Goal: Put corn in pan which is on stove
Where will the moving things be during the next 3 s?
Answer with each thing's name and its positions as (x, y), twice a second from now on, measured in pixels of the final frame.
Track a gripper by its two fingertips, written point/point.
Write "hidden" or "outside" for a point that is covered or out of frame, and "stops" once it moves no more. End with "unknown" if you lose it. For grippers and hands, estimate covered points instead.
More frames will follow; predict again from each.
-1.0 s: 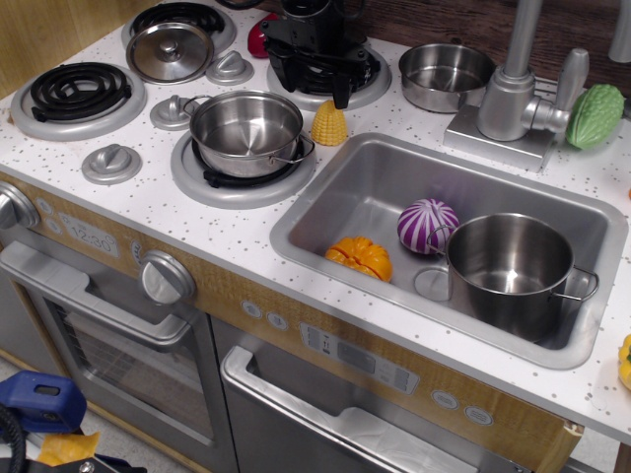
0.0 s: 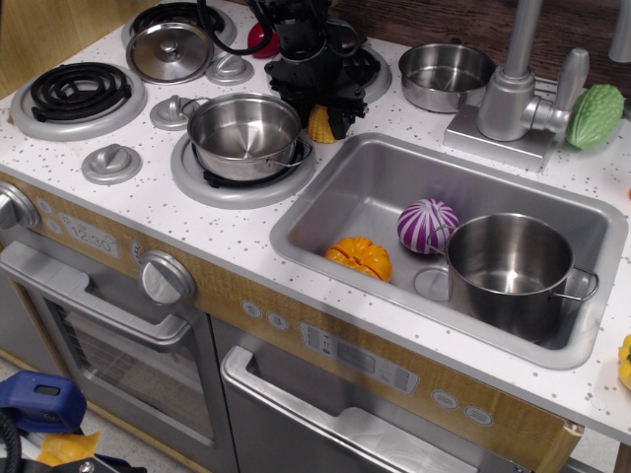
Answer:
yellow toy corn: (323, 121) (314, 106) (288, 81) (268, 60) (254, 63) (244, 102) (238, 142)
black robot gripper: (301, 126)/(340, 138) (296, 110)/(329, 123) (271, 84)/(304, 100) (249, 62)/(285, 82) (236, 66)/(273, 86) (221, 68)/(266, 91) (212, 71)/(262, 96)

